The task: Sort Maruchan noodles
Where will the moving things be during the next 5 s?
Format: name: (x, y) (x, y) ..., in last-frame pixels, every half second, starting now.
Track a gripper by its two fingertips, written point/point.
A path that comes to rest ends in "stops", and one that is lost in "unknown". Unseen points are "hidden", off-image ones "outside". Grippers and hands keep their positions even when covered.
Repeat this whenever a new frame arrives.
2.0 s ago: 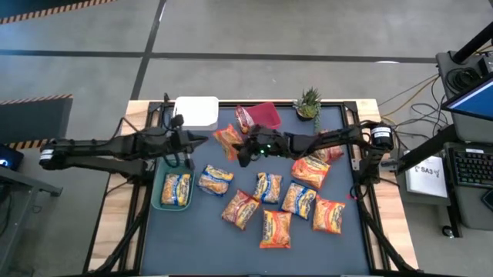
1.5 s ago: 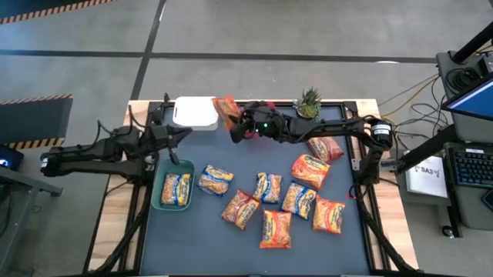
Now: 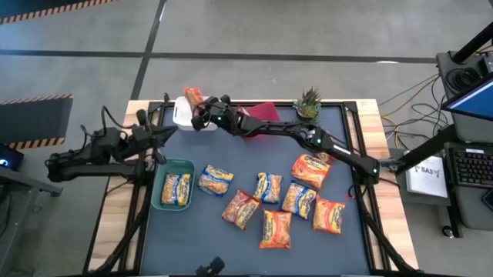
robot's left gripper: (178, 127)/(178, 127) (177, 127)/(177, 127) (177, 127)/(177, 127) (177, 127)/(177, 127) (177, 127)/(177, 127) (177, 127)/(177, 127) (179, 127)/(179, 127) (189, 122)/(189, 122) (193, 117)/(193, 117) (194, 110)/(194, 110) (187, 105)/(191, 107)
robot's right gripper: (198, 104)/(202, 101) (200, 108)/(204, 105) (199, 112)/(203, 109) (199, 113)/(203, 110) (196, 117)/(203, 111) (192, 121)/(197, 116) (196, 124)/(199, 118) (211, 148)/(213, 142) (237, 155)/(238, 149) (250, 157)/(251, 151) (252, 157)/(253, 151)

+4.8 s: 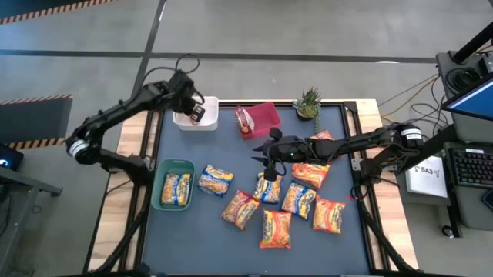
orange noodle packet: (193, 109) (193, 109) (193, 109) (190, 110) (188, 111) (183, 113) stops
robot's left gripper: (191, 107)/(193, 108) (186, 103)/(196, 108) (187, 104)/(196, 108) (188, 106)/(196, 110) (187, 107)/(189, 108) (183, 108)/(185, 109) (199, 112)/(201, 113) (197, 114)/(197, 114) (190, 115)/(190, 115) (202, 121)/(202, 121) (213, 169)/(213, 169)

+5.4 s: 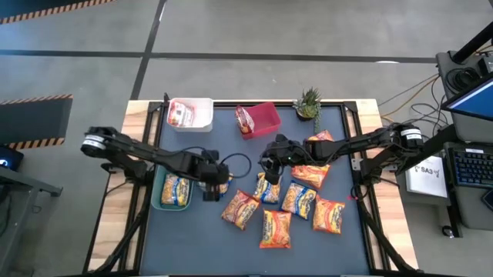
blue noodle packet: (216, 180) (221, 179) (226, 179) stops
robot's left gripper: (221, 178)/(221, 178) (224, 179)/(224, 179) (235, 175)/(235, 175) (228, 169)/(228, 169) (223, 178)/(223, 178) (223, 183)/(223, 183) (221, 184)/(221, 184) (217, 188)/(217, 188) stops
robot's right gripper: (258, 162)/(260, 157) (257, 165)/(258, 160) (256, 165)/(258, 160) (251, 162)/(253, 157) (248, 163)/(250, 159) (243, 168)/(245, 164) (240, 169)/(246, 161) (240, 171)/(247, 161) (234, 179)/(240, 170) (229, 183)/(234, 175) (230, 183)/(233, 178)

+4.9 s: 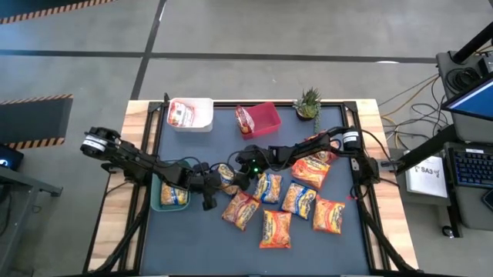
blue noodle packet: (225, 178) (227, 175) (239, 163) (242, 165) (242, 166) (245, 166) (228, 165) (205, 162) (191, 164) (183, 168) (176, 171)
robot's left gripper: (218, 188)/(218, 188) (223, 185)/(223, 185) (228, 177)/(228, 177) (225, 159)/(227, 169) (234, 158)/(237, 172) (237, 163)/(238, 169) (235, 162)/(237, 167) (209, 159)/(210, 164) (177, 163)/(177, 168) (170, 162)/(170, 166) (172, 161)/(172, 168)
robot's right gripper: (230, 183)/(233, 177) (231, 180)/(232, 176) (244, 167)/(245, 162) (248, 169)/(248, 163) (247, 171)/(247, 165) (247, 172)/(247, 165) (247, 172)/(248, 160) (255, 167)/(255, 153) stops

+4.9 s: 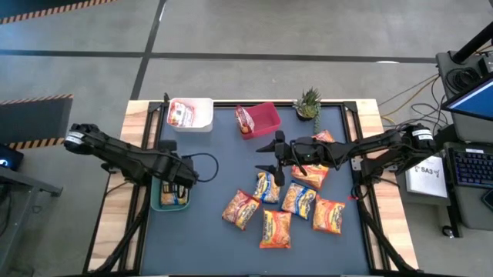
dark red noodle packet: (240, 209) (240, 209) (240, 209) (240, 209) (240, 209) (238, 204) (238, 203) (239, 201) (238, 198) (237, 194) (237, 193)
robot's left gripper: (173, 162)/(174, 168) (171, 158)/(172, 169) (212, 162)/(212, 175) (230, 179)/(230, 190) (228, 199)/(227, 209) (230, 203)/(229, 212) (232, 204)/(232, 211) (237, 196)/(237, 198) (235, 191)/(235, 193) (227, 197)/(227, 199) (224, 196)/(224, 198)
robot's right gripper: (255, 165)/(256, 152) (255, 165)/(256, 152) (256, 172)/(257, 163) (254, 192)/(254, 188) (246, 206)/(246, 204) (238, 192)/(239, 189) (246, 191)/(247, 188) (252, 198)/(252, 195) (255, 192)/(256, 190) (251, 193)/(253, 190) (243, 196)/(251, 189)

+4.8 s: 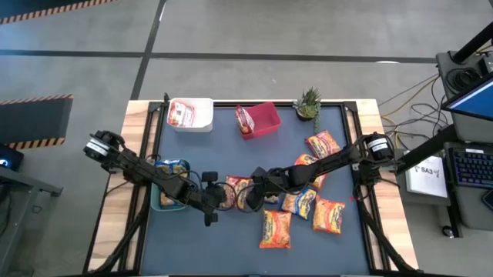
robot's left gripper: (226, 196)/(226, 198) (222, 196)/(222, 198) (224, 197)/(224, 199) (224, 198)/(224, 200) (226, 199)/(226, 200) (226, 199)/(226, 201) (227, 198)/(227, 200) (221, 190)/(221, 192) (215, 166)/(216, 168) (221, 179)/(221, 181) (230, 193)/(230, 195)
robot's right gripper: (247, 195)/(252, 189) (242, 194)/(251, 186) (237, 190)/(246, 183) (233, 192)/(242, 183) (233, 190)/(242, 182) (233, 191)/(241, 184) (234, 192)/(238, 186) (234, 190)/(237, 186) (233, 186)/(236, 181) (240, 184)/(243, 180) (245, 187)/(250, 180)

